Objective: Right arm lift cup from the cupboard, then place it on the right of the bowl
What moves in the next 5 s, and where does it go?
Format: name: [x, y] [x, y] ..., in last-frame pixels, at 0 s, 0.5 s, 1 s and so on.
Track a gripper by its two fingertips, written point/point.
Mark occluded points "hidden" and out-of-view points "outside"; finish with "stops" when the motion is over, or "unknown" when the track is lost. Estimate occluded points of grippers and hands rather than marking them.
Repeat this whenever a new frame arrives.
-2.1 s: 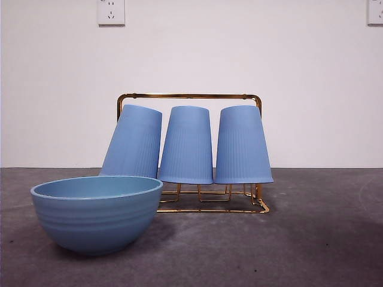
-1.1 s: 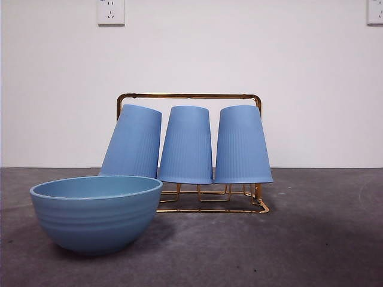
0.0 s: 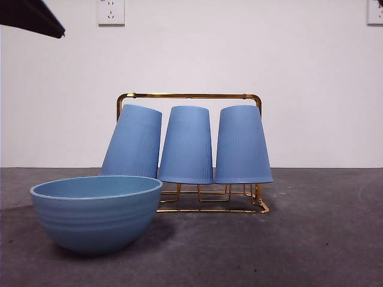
blue ribbed cup: [242, 145] [242, 145] [242, 145] [242, 145] [242, 145] [242, 145] [242, 145] [242, 145] [241, 124] [246, 62] [278, 58]
left gripper: [63, 35]/[78, 0] [73, 22]/[88, 0] [64, 40]/[82, 0] [61, 48]/[89, 0] [65, 48]/[96, 0] [69, 51]/[101, 0] [72, 52]/[104, 0] [73, 52]/[105, 0] [73, 52]/[105, 0] [71, 54]/[105, 0] [77, 94]/[119, 26]
right gripper: outside [332, 0]/[349, 10] [329, 0]/[352, 25] [323, 0]/[355, 39] [292, 6]/[336, 42] [254, 39]/[307, 71] [221, 103]/[275, 111] [220, 128]/[263, 127] [221, 109]/[261, 106] [227, 43]/[271, 44] [263, 27]/[316, 37]

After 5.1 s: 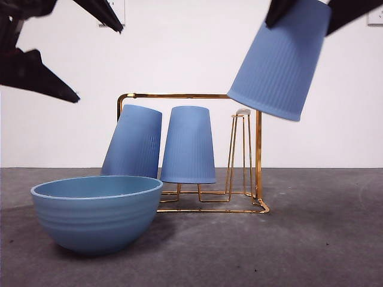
blue ribbed cup: [282, 59] [224, 106] [178, 91] [161, 78] [155, 97] [158, 125] [195, 165] [209, 187] [214, 192] stops
left gripper: [78, 100]/[121, 30] [118, 113]/[156, 13] [149, 99]/[180, 6] [147, 88]/[170, 37] [147, 99]/[176, 64] [159, 119]/[192, 104] [198, 150]/[224, 157] [205, 165]/[246, 177] [172, 89]/[213, 102] [88, 9]/[120, 15] [3, 26]/[48, 13]
right gripper: [268, 26]/[322, 37] [230, 55]/[272, 109] [195, 44]/[225, 110] [194, 36]/[220, 110] [250, 44]/[290, 120] [293, 0]/[326, 55] outside outside outside outside outside

